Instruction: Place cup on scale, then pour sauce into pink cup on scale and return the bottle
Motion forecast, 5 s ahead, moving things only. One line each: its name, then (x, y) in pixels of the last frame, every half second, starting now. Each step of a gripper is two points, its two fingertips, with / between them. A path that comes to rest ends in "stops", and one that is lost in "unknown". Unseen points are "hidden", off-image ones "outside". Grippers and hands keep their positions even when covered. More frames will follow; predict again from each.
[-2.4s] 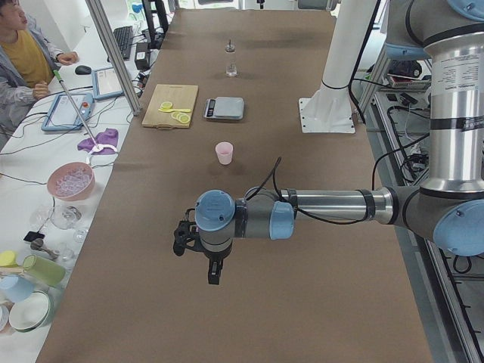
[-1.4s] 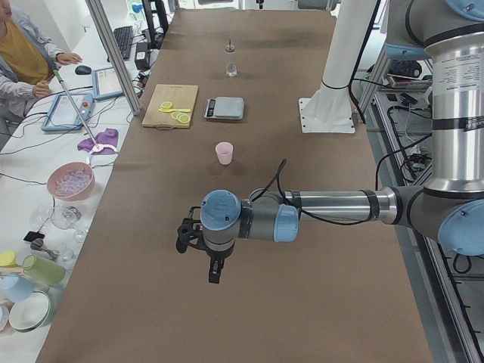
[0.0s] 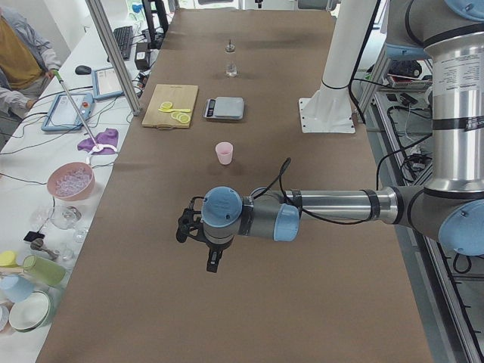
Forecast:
pink plastic cup: (225, 153) hidden hidden (225, 153) (225, 153) (224, 153) (224, 153) (223, 147) (221, 127) (221, 98) (224, 98)
robot's left gripper: (214, 265)/(221, 237) (212, 226)/(217, 202) (204, 183)/(207, 162) (208, 158)/(210, 141) (215, 159)/(217, 147) (221, 160)/(222, 152) (222, 159)/(222, 156) (222, 155)/(222, 154) (219, 125)/(219, 125) (220, 101)/(220, 101) (224, 100)/(224, 100)

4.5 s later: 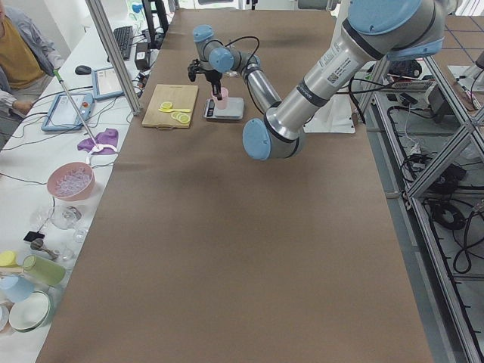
robot's left gripper: (220, 101)/(220, 101) (224, 100)/(224, 100) (225, 101)/(225, 101) (224, 102)/(224, 102) (223, 106)/(223, 95) (218, 134)/(223, 120) (199, 175)/(210, 158) (189, 194)/(202, 176) (186, 199)/(199, 180) stops
robot's right gripper: (252, 12)/(247, 7) (253, 12)/(248, 8) (253, 13)/(248, 8) (253, 13)/(248, 8) (252, 13)/(247, 8) (248, 17)/(242, 12) (247, 33)/(238, 30) (243, 44)/(232, 40) (240, 51)/(230, 47) (237, 56)/(228, 54) (235, 59)/(226, 56)

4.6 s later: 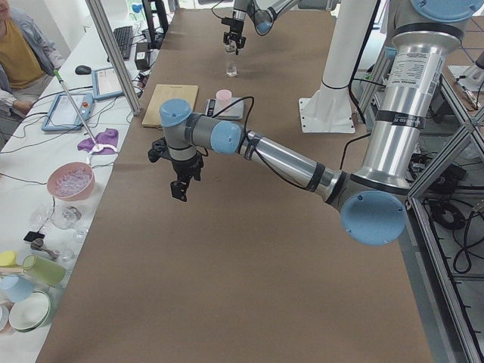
robot's left gripper: (184, 201)/(198, 182) (183, 200)/(196, 181) (182, 200)/(195, 181) (182, 200)/(195, 181) (182, 198)/(195, 179) (182, 196)/(196, 177) (182, 193)/(195, 175) stops
robot's right gripper: (236, 57)/(227, 54) (236, 60)/(227, 58) (235, 61)/(225, 58) (235, 63)/(224, 60) (238, 66)/(226, 63) (235, 65)/(224, 62) (235, 68)/(224, 64) (236, 70)/(226, 67) (235, 71)/(225, 68) stops

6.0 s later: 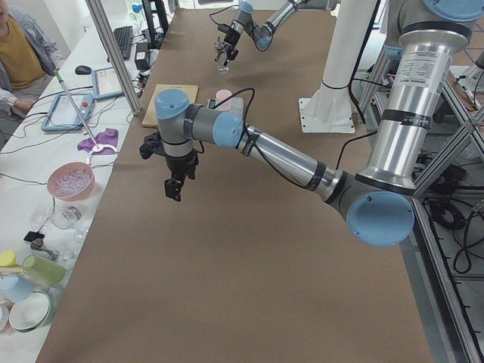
clear glass sauce bottle: (221, 57) (221, 64) (228, 68) (233, 71) (232, 73) (229, 76) (227, 78) (225, 76) (224, 74) (222, 73) (220, 73)
robot's left gripper: (178, 199)/(192, 179) (176, 223)/(188, 201) (177, 231)/(188, 208) (177, 233)/(188, 210) (180, 237)/(190, 213) stops
robot's right gripper: (223, 67)/(215, 63) (224, 74)/(215, 70) (231, 77)/(222, 72) (237, 81)/(227, 76) (237, 81)/(227, 76) (236, 85)/(226, 80) (234, 86)/(224, 81) (233, 82)/(223, 78) (232, 77)/(221, 73) (230, 74)/(220, 70) (228, 74)/(217, 69)

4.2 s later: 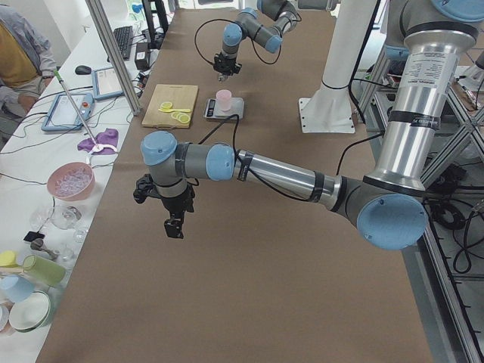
robot's right gripper: (231, 76)/(221, 71) (229, 74)/(219, 69) (227, 72)/(216, 68) (224, 69)/(214, 64) (224, 69)/(213, 65) (223, 68)/(212, 64) (222, 67)/(211, 63) (222, 66)/(211, 63) (223, 66)/(212, 62) (225, 74)/(215, 70) (226, 73)/(215, 69)

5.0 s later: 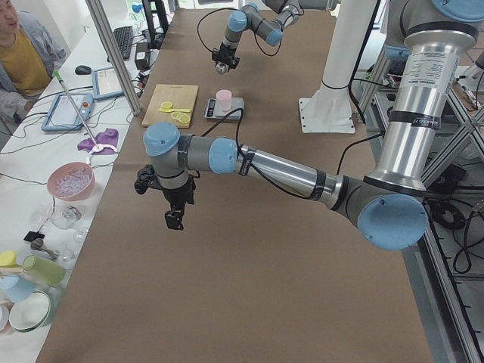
clear glass sauce bottle: (223, 67) (230, 57) (236, 48) (241, 40) (242, 34) (243, 28) (242, 28) (239, 34) (238, 38) (239, 43) (239, 46)
robot's left gripper: (180, 229)/(191, 205) (180, 228)/(191, 204) (184, 221)/(195, 198) (186, 217)/(197, 195) (185, 211)/(196, 189) (183, 204)/(196, 182) (183, 200)/(196, 179) stops
robot's right gripper: (226, 73)/(216, 68) (236, 69)/(226, 64) (242, 63)/(232, 59) (246, 50)/(237, 47) (246, 41)/(238, 38) (247, 34)/(239, 32) (247, 34)/(239, 33) (243, 40)/(235, 39) (242, 51)/(233, 50) stops

